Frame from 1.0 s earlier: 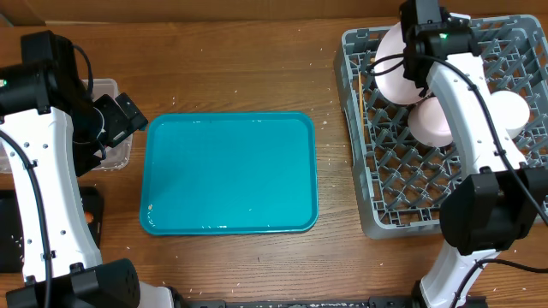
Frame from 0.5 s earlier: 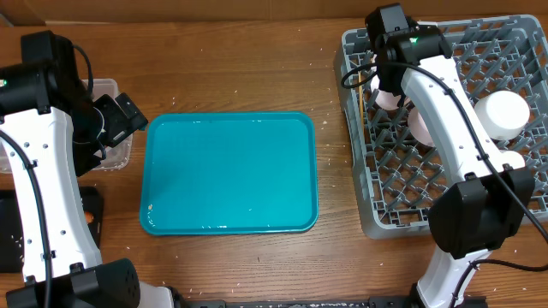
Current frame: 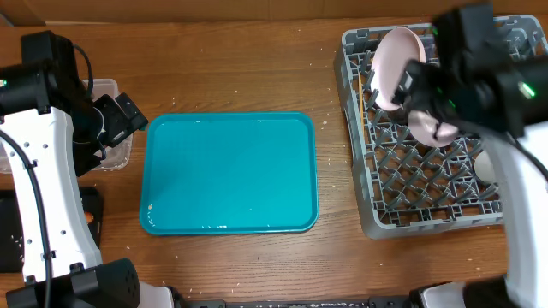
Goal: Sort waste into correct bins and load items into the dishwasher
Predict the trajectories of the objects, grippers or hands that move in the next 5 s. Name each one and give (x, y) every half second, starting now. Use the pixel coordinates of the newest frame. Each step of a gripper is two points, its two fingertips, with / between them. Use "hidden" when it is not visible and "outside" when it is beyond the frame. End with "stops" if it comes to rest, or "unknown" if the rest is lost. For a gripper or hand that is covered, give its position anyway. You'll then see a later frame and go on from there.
robot's left gripper: (103, 161)/(143, 128) (103, 161)/(144, 128) (103, 161)/(143, 128) (103, 161)/(144, 128) (103, 161)/(144, 128) (103, 161)/(144, 128) (103, 161)/(144, 128) (103, 161)/(144, 128) (106, 164)/(146, 132) (153, 161)/(193, 146) (171, 193)/(209, 190)
robot's right gripper: (409, 102)/(465, 120) (406, 184)/(453, 208) (398, 185)/(444, 211) (396, 159)/(434, 178) (395, 172)/(425, 175) (407, 169)/(446, 173) (406, 171)/(452, 172) stops

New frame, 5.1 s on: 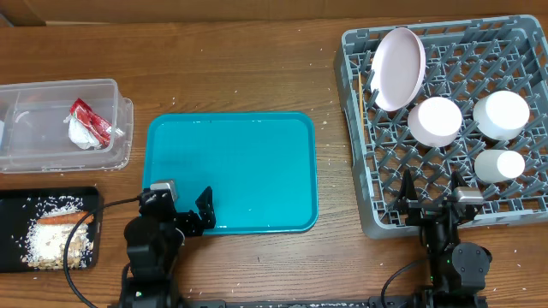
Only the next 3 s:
robot's left gripper: (172, 192)/(209, 190) (165, 185)/(205, 185) (155, 179)/(200, 183) (147, 179)/(194, 182) stops

